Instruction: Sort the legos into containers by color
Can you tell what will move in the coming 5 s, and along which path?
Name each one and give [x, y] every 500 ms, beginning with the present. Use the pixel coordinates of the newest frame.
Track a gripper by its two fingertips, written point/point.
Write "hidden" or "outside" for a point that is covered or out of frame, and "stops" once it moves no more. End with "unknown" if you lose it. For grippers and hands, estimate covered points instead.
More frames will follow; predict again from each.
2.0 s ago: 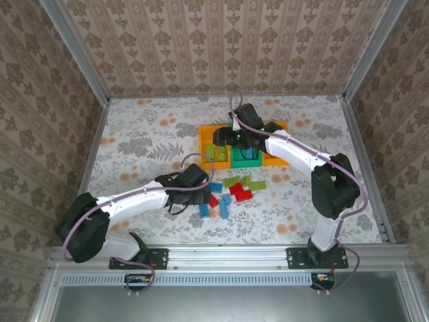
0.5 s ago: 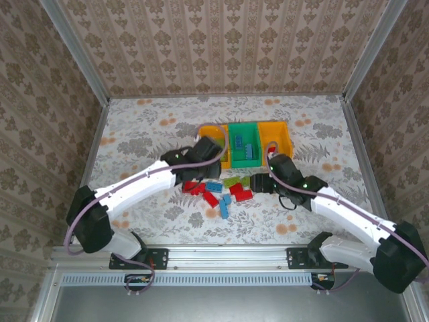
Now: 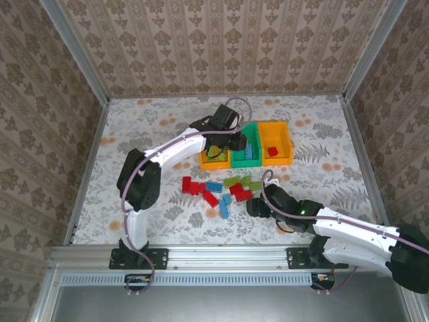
long blue lego brick: [223, 209] [223, 209] hidden hidden hidden hidden hidden [241, 139] stops
robot's left gripper: [237, 144]/[243, 144] [233, 142]/[253, 144] [213, 145]/[234, 147] [190, 160]/[213, 161] [179, 172]/[202, 172] [176, 184]/[199, 183] [176, 185]/[199, 184] [179, 187]/[201, 186] [180, 186]/[202, 186] [179, 186]/[202, 186] [174, 188]/[197, 186]
robot's right gripper: [250, 203]/[266, 201] [243, 211]/[260, 207] [217, 211]/[234, 205] [219, 214]/[226, 210] [225, 180]/[230, 178] [242, 136]/[248, 137] [239, 143]/[255, 143] [245, 175]/[257, 175] [241, 181]/[252, 180] [242, 175]/[247, 175] [221, 141]/[226, 141]

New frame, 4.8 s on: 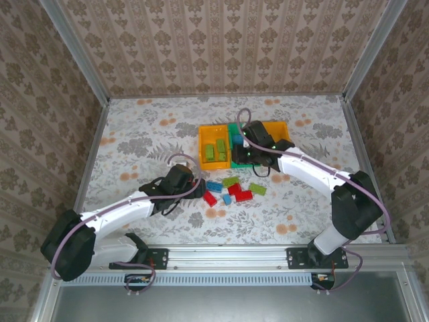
long red lego brick: [210, 199] [210, 199] [210, 199] [210, 199] [210, 199] [206, 200] hidden hidden hidden [270, 135] [269, 141]
robot's left gripper: [177, 185]/[200, 184] [170, 189]/[194, 187] [173, 192]/[194, 190] [193, 197]/[215, 196] [199, 198]/[219, 196] [201, 199]/[208, 198] [201, 194]/[208, 194] [223, 160]/[230, 161] [267, 130]/[273, 131] [266, 130]/[276, 130] [257, 132]/[276, 135]
robot's right gripper: [234, 156]/[239, 156] [214, 139]/[220, 140] [210, 140]/[223, 141] [211, 140]/[224, 141] [216, 139]/[229, 140] [220, 139]/[235, 141] [236, 152]/[251, 153] [272, 169]/[289, 172] [278, 187]/[295, 193] [275, 185]/[291, 191] [250, 199]/[269, 199]

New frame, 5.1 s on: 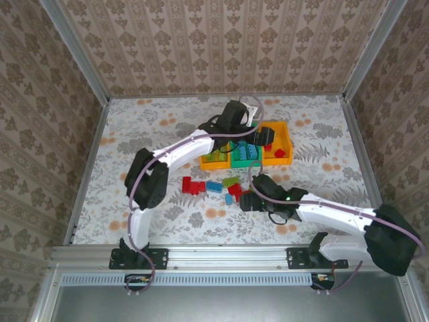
long red lego brick: [243, 195] hidden hidden hidden hidden hidden [273, 148] [273, 148] hidden hidden hidden
robot's left gripper: [253, 133]/[272, 136] [233, 139]/[253, 144] [224, 144]/[244, 148] [211, 149]/[232, 153] [193, 166]/[216, 169] [179, 186]/[201, 187] [182, 189]/[200, 189] [179, 189]/[200, 189] [173, 191]/[196, 191] stops
robot's right gripper: [244, 201]/[263, 199] [236, 202]/[256, 198] [236, 198]/[251, 195] [246, 179]/[261, 178] [267, 144]/[280, 147] [267, 143]/[283, 146] [265, 142]/[282, 146] [243, 156]/[260, 155] [223, 197]/[238, 192] [223, 200]/[230, 198] [243, 153]/[249, 153]

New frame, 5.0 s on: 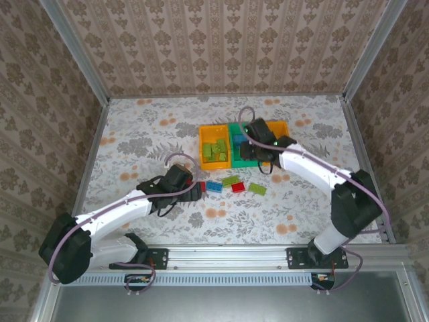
blue lego brick: [214, 187] [214, 187] [214, 187] [214, 187] hidden hidden hidden [222, 160] hidden hidden hidden
robot's left gripper: [172, 190]/[195, 189] [173, 190]/[197, 189] [173, 189]/[196, 189] [165, 192]/[189, 189] [159, 196]/[183, 192] [158, 197]/[181, 192] [158, 197]/[181, 192] [159, 196]/[182, 191] [161, 196]/[183, 191] stops
robot's right gripper: [243, 152]/[249, 152] [241, 136]/[254, 136] [229, 156]/[245, 152] [214, 189]/[224, 177] [207, 192]/[214, 180] [210, 192]/[215, 184] [209, 183]/[213, 177] [238, 148]/[243, 145] [241, 150]/[247, 148] [237, 150]/[251, 145] [246, 162]/[264, 156]

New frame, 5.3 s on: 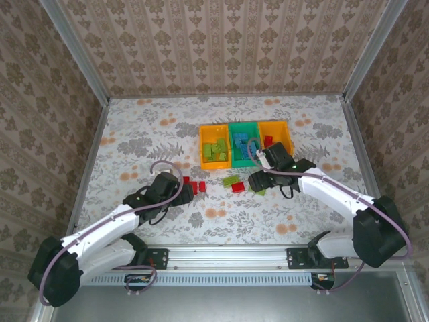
long green lego brick: [257, 189] [257, 189] hidden hidden hidden [208, 153] [208, 153] hidden hidden hidden [208, 153]
robot's left gripper: [165, 195]/[187, 190] [166, 195]/[189, 191] [167, 196]/[190, 192] [167, 196]/[190, 192] [167, 194]/[189, 190] [167, 193]/[190, 189] [169, 192]/[192, 190] [156, 196]/[179, 190] stops
robot's right gripper: [253, 182]/[270, 175] [255, 199]/[268, 187] [255, 197]/[265, 185] [253, 191]/[258, 185] [217, 144]/[224, 141] [213, 141]/[225, 141] [207, 163]/[221, 157] [204, 188]/[212, 174] [198, 191]/[204, 178] [201, 190]/[203, 184] [223, 169]/[227, 165]

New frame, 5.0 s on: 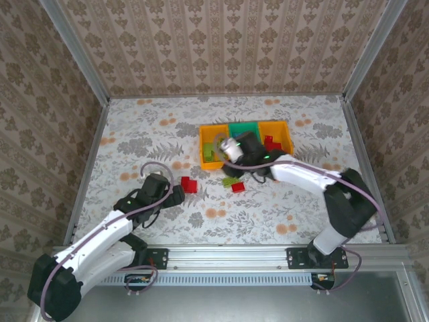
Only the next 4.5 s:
long blue lego brick: hidden [241, 138] [241, 138] [241, 138] [241, 138] [241, 138] [241, 138] [239, 137] [232, 135] [222, 138]
small green lego brick: [215, 149] [215, 149] [215, 149] [215, 149] [215, 149] [215, 149] hidden hidden [204, 142] hidden
long green lego brick: [208, 153] [208, 153] [208, 153] [208, 153] [208, 153] hidden hidden hidden [196, 146] hidden
long red lego brick: [268, 143] [268, 143] [268, 143] [268, 143] [268, 143] [268, 143] [268, 143] [266, 143] [260, 142] [249, 146]
small red lego brick: hidden [280, 154] [280, 154] [280, 154] [280, 154] [280, 154] [280, 154] [278, 154] [271, 154] [261, 157]
long red lego brick: [273, 148] [273, 148] [273, 148] [273, 148] [273, 148] [273, 148] [273, 148] [271, 148] [265, 148] [254, 150]
blue lego brick: hidden [246, 151] [246, 151] [246, 151] [246, 151] [246, 151] [246, 151] [244, 151] [237, 149] [227, 153]
small red lego brick: hidden hidden hidden [276, 139] [276, 139] [276, 139] [276, 139] [275, 139] [269, 139] [259, 142]
yellow bin: [214, 147] [214, 147] [214, 147] [214, 147] [214, 147] [214, 147] [214, 147] [213, 146] [205, 143] [194, 148]
green bin: [245, 145] [245, 145] [245, 145] [245, 145] [245, 145] [245, 145] [245, 145] [243, 144] [235, 143] [225, 146]
yellow bin: [276, 143] [276, 143] [276, 143] [276, 143] [276, 143] [276, 143] [276, 143] [274, 143] [266, 143] [255, 146]
robot's left gripper: [156, 197]/[178, 192] [165, 187]/[188, 186] [179, 180]/[200, 185] [186, 186]/[204, 191] [195, 187]/[207, 190] [201, 187]/[210, 191] [204, 188]/[210, 190] [215, 174]/[221, 177] [216, 174]/[222, 176] [217, 170]/[224, 172]
robot's right gripper: [224, 168]/[229, 164] [270, 135]/[276, 135] [269, 133]/[281, 135] [269, 136]/[283, 138] [270, 130]/[284, 133] [270, 132]/[284, 136] [274, 130]/[291, 135] [289, 141]/[303, 145] [281, 147]/[286, 148] [266, 150]/[271, 151]

